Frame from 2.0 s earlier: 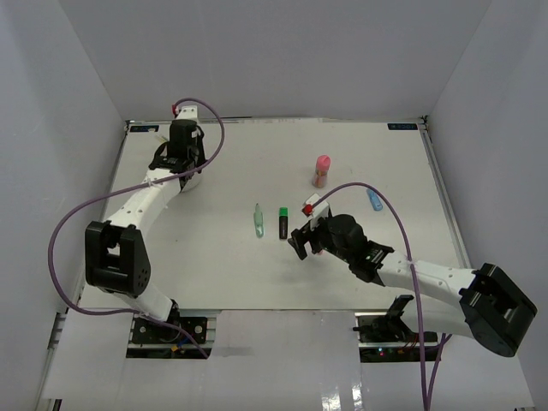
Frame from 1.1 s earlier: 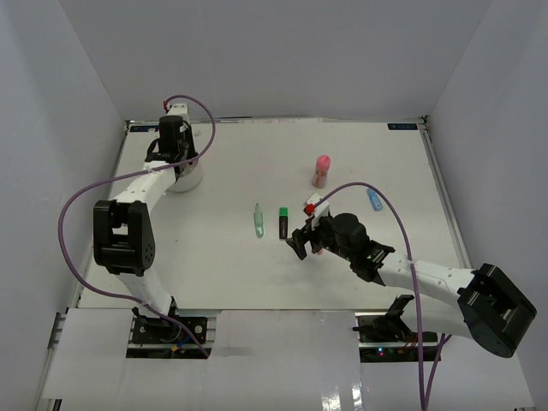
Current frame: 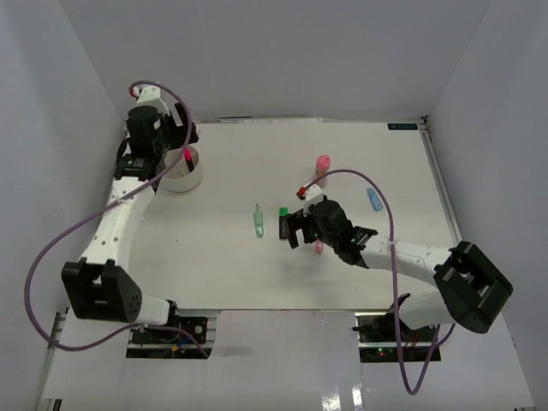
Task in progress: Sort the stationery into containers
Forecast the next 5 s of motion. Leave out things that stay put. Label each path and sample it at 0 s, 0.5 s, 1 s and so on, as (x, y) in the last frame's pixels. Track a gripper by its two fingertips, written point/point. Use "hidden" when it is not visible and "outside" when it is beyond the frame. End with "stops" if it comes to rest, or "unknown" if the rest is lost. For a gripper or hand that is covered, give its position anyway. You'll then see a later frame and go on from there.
robot's left gripper: (164, 131)/(192, 125) (167, 197)/(194, 191) (177, 199)/(203, 195) (211, 204)/(230, 200) (258, 214)/(275, 211) (280, 218)/(285, 217) (274, 210)/(278, 209) (197, 139)/(202, 139) (188, 153)/(193, 152) (186, 138)/(191, 138) (182, 138)/(186, 138)
robot's right gripper: (285, 231)/(308, 218) (279, 225)/(302, 218) (282, 223)/(290, 220) (285, 235)/(292, 231) (278, 230)/(284, 225) (279, 229)/(285, 223) (273, 233)/(296, 216) (290, 231)/(314, 217) (292, 233)/(314, 218) stops

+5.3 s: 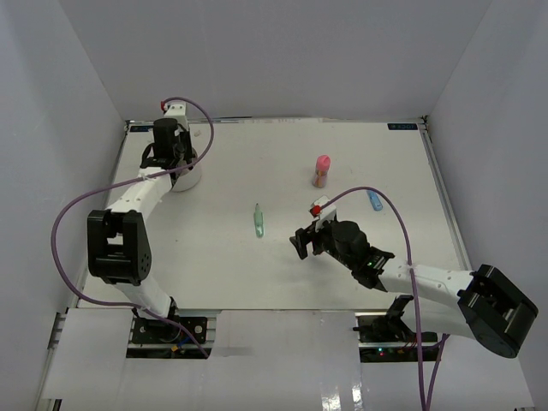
clear tube with pink lid: (321, 171) (321, 171) (321, 171) (321, 171) (321, 171) (321, 171) (321, 171) (313, 178) (286, 209) (274, 221) (272, 221)
robot's left gripper: (184, 144)/(188, 144) (180, 148)/(194, 148) (174, 144)/(201, 141) (171, 169)/(199, 167) (174, 175)/(201, 172) (175, 175)/(202, 172) (175, 175)/(203, 173) (184, 174)/(210, 174) (228, 184)/(246, 198) (252, 197)/(266, 217) (260, 199)/(272, 212)
robot's right gripper: (291, 237)/(312, 222) (291, 236)/(312, 221) (310, 219)/(334, 208) (316, 195)/(340, 186) (309, 179)/(333, 169) (310, 176)/(332, 166) (313, 168)/(329, 162) (308, 176)/(317, 169) (276, 212)/(277, 198) (267, 225)/(266, 211) (265, 224)/(264, 210)

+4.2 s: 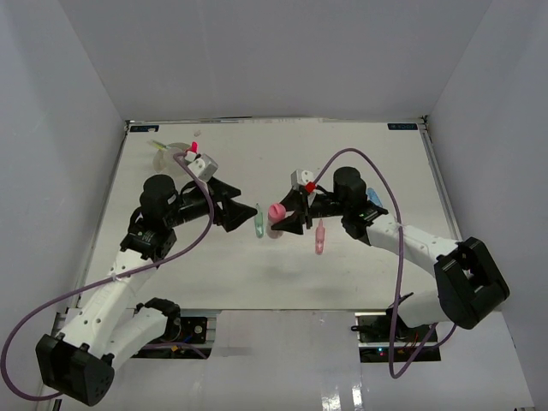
clear tube with pink lid: (276, 221) (274, 221) (271, 221) (271, 221) (271, 221) (269, 221) (266, 218) (255, 206) (223, 170) hidden (163, 147)
robot's left gripper: (241, 191)/(256, 209) (257, 199)/(271, 216) (263, 200)/(274, 213) (267, 202)/(276, 213) (269, 202)/(277, 212) (267, 202)/(275, 212) (265, 202)/(273, 212) (252, 191)/(263, 198) (193, 144)/(210, 144) (149, 129)/(164, 124) (146, 127)/(159, 121)
robot's right gripper: (271, 225)/(270, 211) (265, 224)/(264, 210) (265, 224)/(264, 210) (264, 225)/(263, 212) (264, 224)/(263, 211) (264, 227)/(262, 212) (266, 236)/(263, 210) (282, 236)/(288, 213) (295, 242)/(306, 219) stops

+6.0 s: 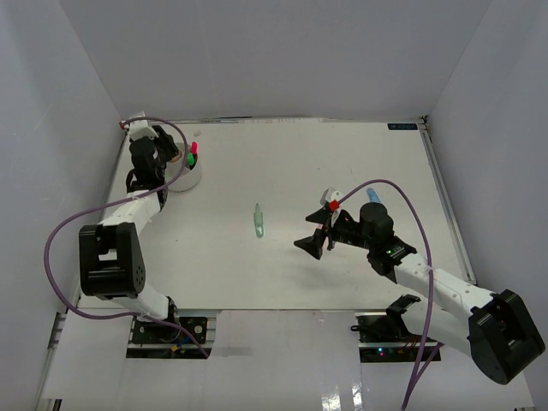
small blue correction tape: (374, 199) (374, 199) (374, 199) (374, 199) (374, 199) (374, 199) (374, 199) hidden (351, 203) (296, 207) (278, 211)
robot's left gripper: (157, 140)/(170, 136) (161, 148)/(173, 144) (163, 151)/(175, 146) (158, 151)/(179, 143) (146, 145)/(174, 138) (185, 201)/(208, 198) (191, 200)/(213, 199) (191, 200)/(214, 199) (205, 206)/(223, 205) (234, 208)/(248, 205) (259, 208)/(273, 204)
robot's right gripper: (294, 241)/(305, 218) (294, 240)/(306, 217) (303, 234)/(319, 213) (313, 229)/(334, 212) (351, 205)/(378, 203) (364, 198)/(385, 199) (363, 201)/(384, 202) (369, 203)/(380, 204) (348, 209)/(355, 208) (289, 215)/(295, 210) (277, 219)/(283, 213)

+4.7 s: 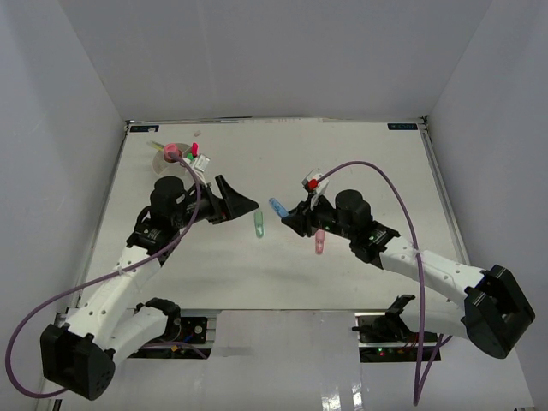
small blue correction tape: (279, 209) (277, 212) (269, 207) (261, 201) (195, 176) (167, 168) (168, 168) hidden hidden hidden hidden
robot's left gripper: (243, 207)/(257, 204) (264, 208)/(275, 205) (277, 209)/(279, 208) (262, 197)/(265, 197) (177, 168)/(180, 166) (158, 167)/(161, 165) (160, 164)/(162, 161) (159, 167)/(165, 160) (146, 167)/(166, 150) (166, 191)/(190, 181) (178, 204)/(200, 196)
robot's right gripper: (282, 218)/(288, 212) (277, 219)/(283, 212) (276, 220)/(282, 212) (279, 227)/(297, 209) (302, 224)/(325, 210) (307, 222)/(330, 210) (307, 222)/(330, 210) (307, 222)/(330, 210) (311, 223)/(336, 212) (314, 237)/(340, 230) (313, 237)/(336, 233)

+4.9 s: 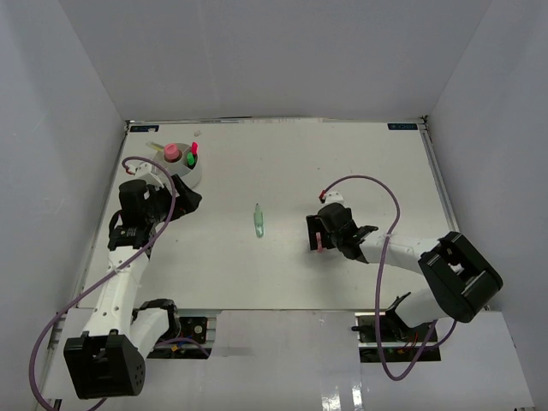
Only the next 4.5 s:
translucent pink pen: (319, 236) (315, 238) (299, 246) (298, 249) (298, 249) (297, 248) (297, 247) (289, 233) (285, 227) (281, 224)
robot's left gripper: (177, 204)/(199, 196) (179, 204)/(202, 196) (180, 204)/(202, 196) (181, 204)/(203, 197) (182, 205)/(204, 198) (184, 206)/(205, 198) (190, 205)/(210, 199) (227, 217)/(243, 213) (257, 221)/(271, 216) (271, 216)/(285, 213)
robot's right gripper: (312, 238)/(337, 233) (311, 236)/(330, 232) (289, 245)/(302, 236) (293, 252)/(305, 239) (300, 255)/(311, 243) (303, 255)/(311, 247) (307, 256)/(312, 251) (300, 246)/(305, 240) (287, 232)/(291, 227) (286, 233)/(291, 227)

